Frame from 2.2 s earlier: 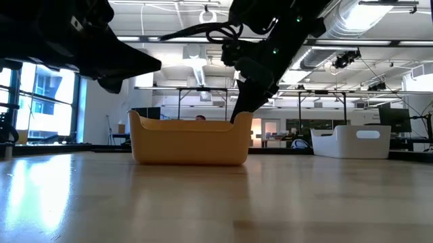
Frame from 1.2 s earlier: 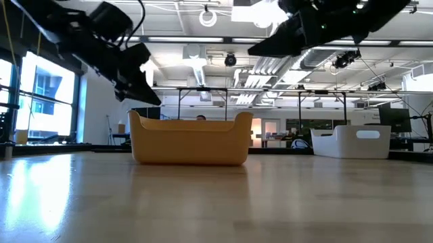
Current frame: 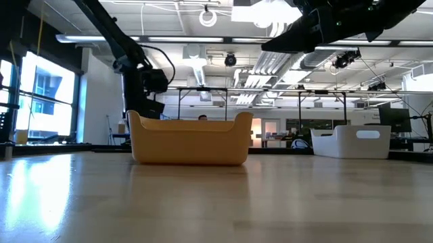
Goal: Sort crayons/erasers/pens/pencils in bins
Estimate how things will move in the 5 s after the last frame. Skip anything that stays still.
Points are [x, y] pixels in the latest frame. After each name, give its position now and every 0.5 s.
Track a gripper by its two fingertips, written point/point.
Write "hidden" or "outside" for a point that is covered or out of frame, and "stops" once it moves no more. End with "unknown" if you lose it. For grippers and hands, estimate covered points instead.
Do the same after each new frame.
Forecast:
black pen: [124, 151] [124, 151] [124, 151] [124, 151] [123, 145] [127, 131] [142, 95] [204, 49] [242, 47] [243, 30] [244, 18]
robot's left gripper: [136, 139]/[137, 140] [138, 147]/[140, 149] [138, 139]/[138, 140] [136, 147]/[136, 149] [134, 149]/[134, 149] [142, 127]/[142, 127] [163, 85]/[163, 85] [213, 29]/[213, 29] [244, 20]/[244, 20] outside outside
robot's right gripper: [261, 48]/[261, 48] [263, 51]/[263, 51] [263, 52]/[263, 52] [263, 52]/[263, 52] [263, 52]/[263, 52] [263, 53]/[263, 53] [272, 66]/[272, 66] [275, 56]/[275, 56] [266, 48]/[266, 48] [260, 26]/[257, 33] outside/[247, 11]

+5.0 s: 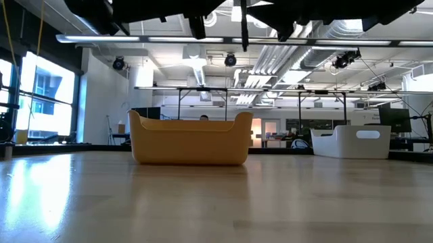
black pen: [244, 18] [267, 88] [290, 159] [290, 159] [290, 159] [292, 159] [297, 136] [309, 100] hidden hidden hidden
robot's left gripper: outside outside outside outside [222, 10]/[222, 10] [211, 11]/[211, 11] stops
robot's right gripper: outside/[247, 11] [240, 0]/[236, 11] [281, 76]/[280, 77] [301, 141]/[298, 140] [296, 161]/[291, 159] [297, 163]/[296, 162] [295, 147]/[295, 147] [307, 102]/[307, 102] [338, 129]/[338, 129] [337, 143]/[337, 143] [332, 143]/[335, 143]

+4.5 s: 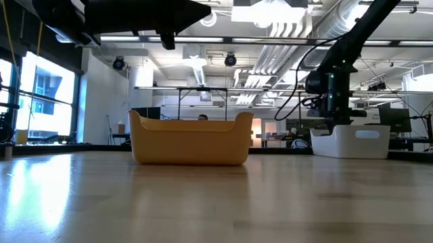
robot's left gripper: [210, 9]/[210, 9] [210, 10]/[210, 10] [208, 8]/[208, 8] [187, 26]/[187, 26] [171, 16]/[171, 16] [149, 16]/[149, 16] [122, 12]/[122, 12] [110, 21]/[110, 21] [115, 37]/[115, 37] stops
robot's right gripper: [337, 143]/[337, 143] [332, 143]/[335, 143] [336, 135]/[339, 135] [312, 100]/[312, 100] [306, 66]/[306, 66] [321, 58]/[321, 58] [330, 62]/[330, 62] [330, 63]/[330, 63] [329, 61]/[329, 61] [329, 55]/[329, 55] [328, 67]/[328, 67]

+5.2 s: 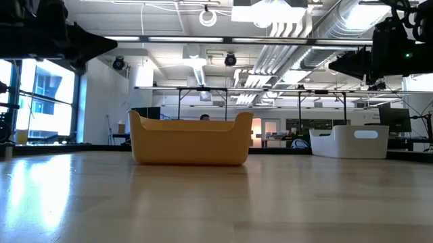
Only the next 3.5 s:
robot's left gripper: [116, 42]/[116, 42] [117, 55]/[117, 55] stops
robot's right gripper: [328, 68]/[328, 68] [328, 68]/[328, 68] [328, 70]/[328, 70] [328, 78]/[328, 78] stops

